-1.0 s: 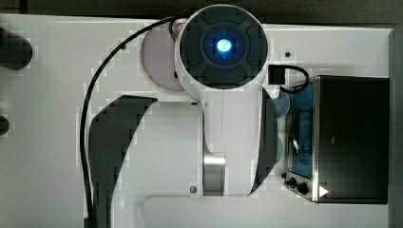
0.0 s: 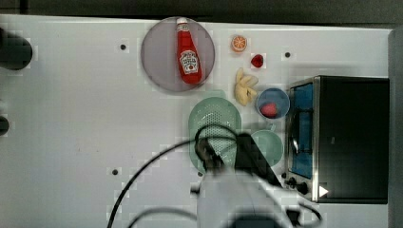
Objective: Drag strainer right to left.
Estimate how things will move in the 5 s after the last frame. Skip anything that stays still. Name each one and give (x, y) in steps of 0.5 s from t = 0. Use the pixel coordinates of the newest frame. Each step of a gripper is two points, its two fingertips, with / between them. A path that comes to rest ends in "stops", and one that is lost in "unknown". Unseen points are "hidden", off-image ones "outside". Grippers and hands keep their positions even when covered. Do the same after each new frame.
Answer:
green oval strainer: (215, 136) (215, 136) (215, 136) (213, 136) (208, 134) (195, 132) (176, 133) (155, 135) (132, 133) (112, 130) (97, 128)
gripper: (231, 193)/(208, 154) (214, 169)/(204, 141) (209, 150)/(203, 123) (197, 152)/(195, 127) (191, 152)/(190, 126) (176, 144)/(176, 119) (157, 149)/(157, 124) (136, 150)/(136, 125) (114, 147)/(114, 122) (95, 149)/(96, 123) (86, 144)/(88, 118)

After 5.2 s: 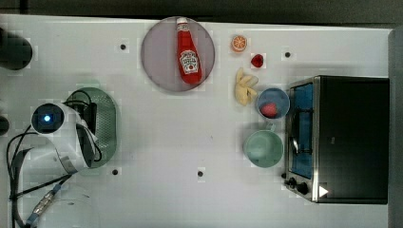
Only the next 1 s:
green oval strainer: (91, 127) (83, 130) (82, 132)
gripper: (81, 142)/(83, 117) (69, 147)/(70, 121) (69, 154)/(63, 127)

